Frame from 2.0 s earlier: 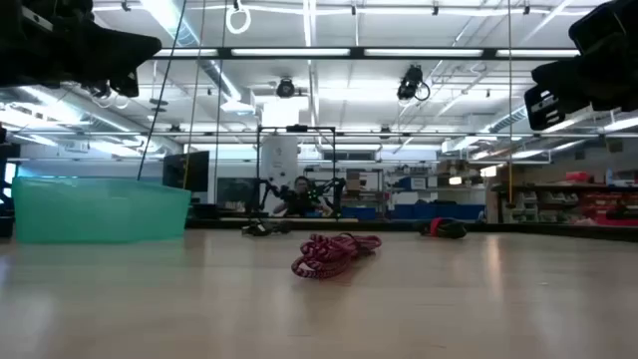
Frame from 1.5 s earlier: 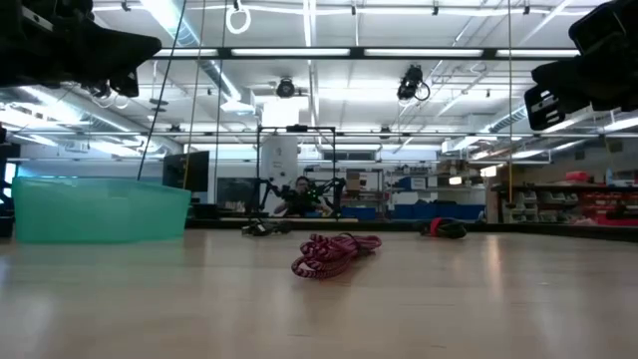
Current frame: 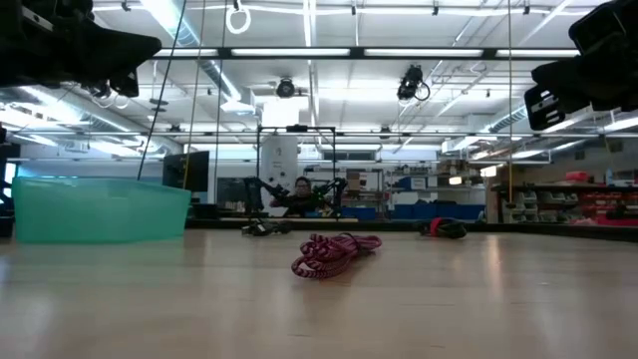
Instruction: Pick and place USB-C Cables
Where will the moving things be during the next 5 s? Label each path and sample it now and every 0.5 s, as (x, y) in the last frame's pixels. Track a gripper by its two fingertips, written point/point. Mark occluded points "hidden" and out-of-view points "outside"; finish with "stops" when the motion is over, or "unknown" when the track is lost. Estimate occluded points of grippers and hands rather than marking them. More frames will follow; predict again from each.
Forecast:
robot's left gripper: (160, 44)/(159, 43) (160, 44)/(159, 43) (160, 44)/(159, 43) (160, 44)/(159, 43) (160, 42)/(159, 41) (156, 38)/(155, 36) (158, 18)/(156, 15) outside (28, 23)/outside outside outside
robot's right gripper: (535, 75)/(534, 76) (535, 75)/(534, 76) (535, 75)/(534, 76) (534, 76)/(533, 76) (516, 84)/(516, 85) (516, 79)/(515, 79) (519, 3)/(518, 4) (506, 15)/(503, 19) (502, 24)/(493, 44) (520, 1)/(499, 31) outside/(454, 12)

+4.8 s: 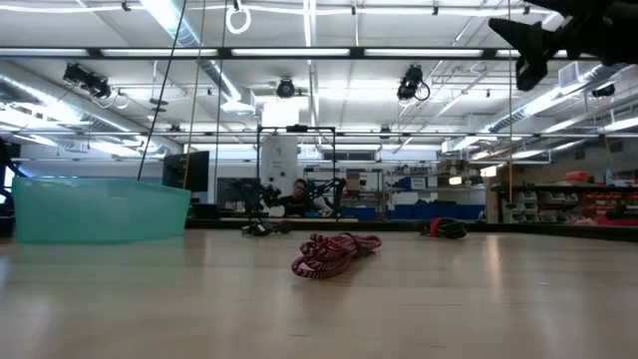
small black cable bundle with red strap: (441, 228) (441, 228) (441, 228) (440, 229) (409, 193) (360, 89) (359, 3) hidden hidden hidden hidden
robot's left gripper: outside (24, 39)/outside (134, 29)/(123, 9) (132, 11)/outside (139, 4)/outside outside outside outside outside outside outside
robot's right gripper: outside/(486, 22) (442, 99)/(449, 101) (439, 192)/(452, 192) (441, 233)/(450, 231) (422, 208)/(423, 208) (351, 83)/(351, 84) outside outside outside outside outside

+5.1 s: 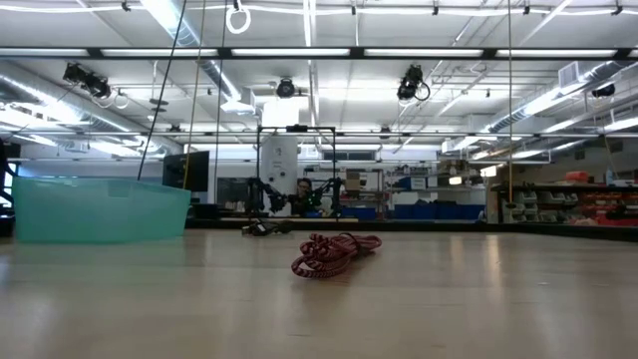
small black cable bundle with red strap: hidden hidden (159, 94) (126, 139) (85, 178) (60, 227) stops
robot's left gripper: outside (220, 24)/(222, 21) (157, 58)/(159, 59) (129, 107)/(130, 111) (113, 126)/(116, 137) (112, 123)/(117, 143) (184, 69)/(198, 77) (256, 115)/(265, 113) (267, 167)/(281, 163) (269, 181)/(282, 179) (271, 180)/(284, 179)
robot's right gripper: outside outside (401, 46)/(382, 61) (409, 71)/(391, 84) (399, 60)/(382, 75) (399, 61)/(382, 75) (370, 76)/(365, 83) (512, 103)/(479, 126) (583, 74)/(525, 100) (507, 82)/(474, 94) (478, 47)/(452, 69)

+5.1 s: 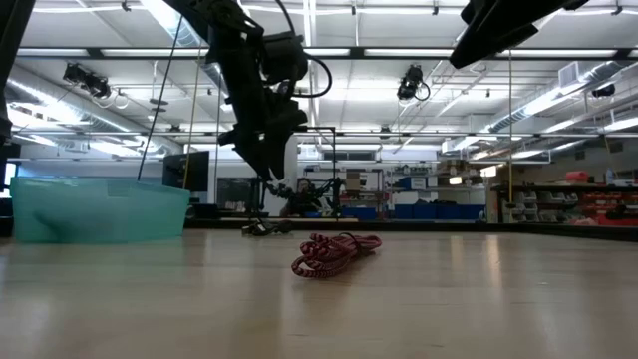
plain black cable bundle: (265, 228) (265, 228) (265, 228) (265, 228) (254, 206) (225, 150) (196, 94) (161, 132) (127, 170) (126, 228) (126, 228)
robot's left gripper: (270, 181)/(283, 179) (271, 180)/(283, 179) (271, 180)/(283, 179) (268, 213)/(281, 215) (265, 235)/(275, 237) (265, 154)/(267, 154) (204, 104)/(207, 104) (135, 146)/(138, 148) (130, 180)/(139, 182) (129, 174)/(144, 177) (282, 55)/(297, 33)
robot's right gripper: (480, 45)/(454, 68) (475, 30)/(451, 60) (500, 14)/(469, 50) (500, 14)/(469, 49) (502, 17)/(470, 51) (502, 18)/(470, 52) (503, 18)/(468, 49) (501, 20)/(459, 41) (551, 27)/(492, 55) (560, 44)/(500, 67) (576, 72)/(519, 89)

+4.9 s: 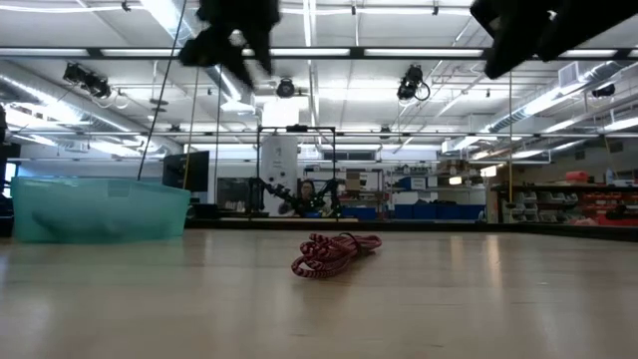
red braided cable bundle: (335, 255) (335, 255) (335, 256) (335, 256) (317, 224) (288, 170) (241, 122) (285, 140) (268, 142) (212, 110) (162, 127)
robot's left gripper: (255, 88)/(271, 73) (304, 47)/(321, 18) (310, 166)/(334, 152) (324, 226)/(353, 214) (315, 258)/(338, 254) (345, 212)/(345, 212) (241, 117)/(241, 117) (279, 147)/(280, 147) (246, 141)/(246, 142) (224, 108)/(225, 108) (130, 125)/(130, 125)
robot's right gripper: (544, 63)/(495, 79) outside/(582, 88) outside/(582, 88) outside/(576, 88) outside/(567, 87) (619, 65)/(553, 85) (621, 65)/(554, 85) (632, 129)/(567, 136) outside/(576, 145) (587, 143)/(532, 141) (596, 164)/(535, 161)

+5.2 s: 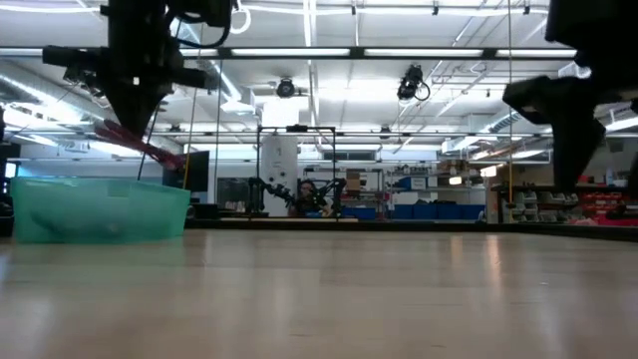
red braided cable bundle: (140, 146) (102, 221) stops
large black cable bundle with red strap: hidden hidden hidden hidden hidden (558, 203) (340, 63) (305, 17) (312, 28) (301, 40) (293, 28)
robot's left gripper: (135, 143)/(138, 144) (123, 161)/(140, 164) (230, 80)/(246, 75) outside outside outside outside outside outside outside outside
robot's right gripper: (632, 200)/(563, 193) outside/(602, 223) outside outside outside (624, 245)/(607, 242) (369, 109)/(365, 108) (319, 40)/(317, 42) (336, 54)/(332, 55) (324, 77)/(323, 76) (314, 63)/(314, 62)

